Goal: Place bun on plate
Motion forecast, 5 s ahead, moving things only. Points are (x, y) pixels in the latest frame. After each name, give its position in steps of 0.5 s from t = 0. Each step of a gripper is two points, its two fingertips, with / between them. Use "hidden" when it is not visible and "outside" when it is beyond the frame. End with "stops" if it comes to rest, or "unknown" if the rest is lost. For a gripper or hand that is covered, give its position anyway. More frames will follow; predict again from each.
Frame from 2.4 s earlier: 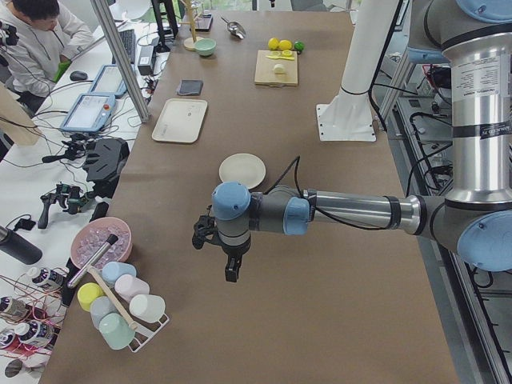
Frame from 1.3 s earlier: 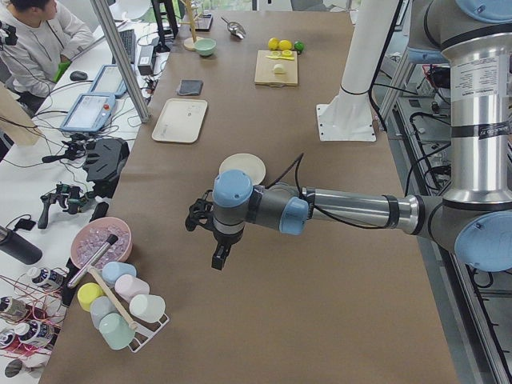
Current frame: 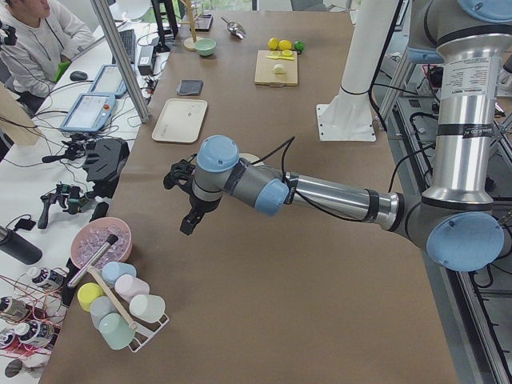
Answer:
round cream plate: (242, 171) (242, 171) (242, 171) (242, 171) (242, 171) (242, 171) (242, 171) (241, 163) (242, 149) (248, 137) (254, 125)
robot's left gripper: (189, 231)/(207, 209) (192, 217)/(207, 195) (214, 201)/(223, 180) (228, 197)/(233, 177) (236, 194)/(240, 176) (238, 192)/(240, 181) (240, 191)/(241, 183) (240, 186)/(240, 184) (236, 161)/(236, 161) (246, 137)/(246, 137) (256, 131)/(256, 130)
robot's right gripper: outside (255, 1)/outside (252, 18)/(251, 12) (253, 33)/(252, 27) stops

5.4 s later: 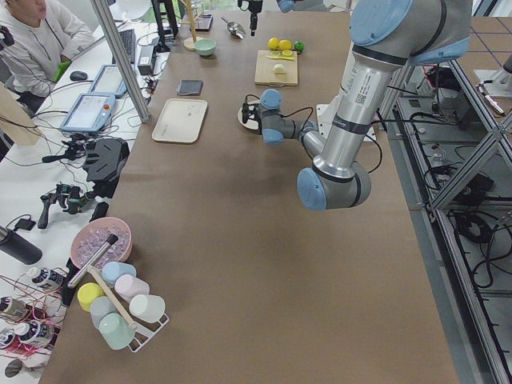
small pale bun: (279, 69) (279, 69) (279, 69) (279, 69) (279, 69) (279, 69) (279, 69) (273, 76) (265, 86) (257, 95) (254, 103)
robot's left gripper: (259, 128)/(259, 127) (255, 128)/(256, 111) (231, 141)/(234, 123) (197, 173)/(207, 155) (187, 189)/(200, 171) stops
robot's right gripper: (252, 36)/(251, 29) (253, 39)/(253, 33) (259, 52)/(261, 45) (268, 64)/(270, 56) (275, 69)/(276, 61) (277, 73)/(278, 64) (278, 74)/(278, 69) (278, 75)/(278, 73) (267, 85)/(267, 83) (258, 97)/(258, 95) (251, 107)/(252, 104)

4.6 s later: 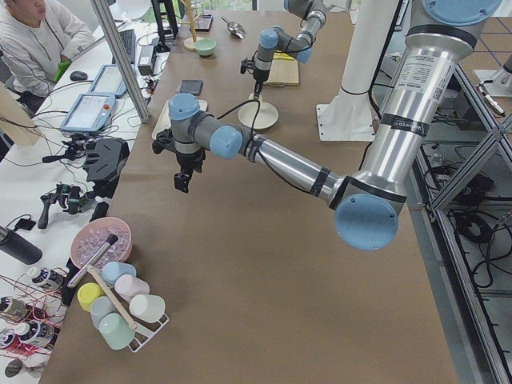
small pale bun: (255, 98) (253, 106) (252, 111) stops
robot's left gripper: (186, 191)/(198, 173) (186, 192)/(199, 173) (185, 192)/(198, 174) (186, 200)/(198, 181) (191, 239)/(201, 215) (209, 278)/(218, 250) (214, 284)/(221, 254) (219, 288)/(225, 258) (220, 286)/(226, 256) (225, 285)/(230, 254) (226, 285)/(230, 255)
robot's right gripper: (255, 101)/(255, 100) (251, 108)/(253, 104) (253, 112)/(257, 102) (251, 110)/(255, 101) (243, 97)/(247, 88) (236, 72)/(238, 63) (232, 39)/(232, 31) (244, 5)/outside outside outside outside

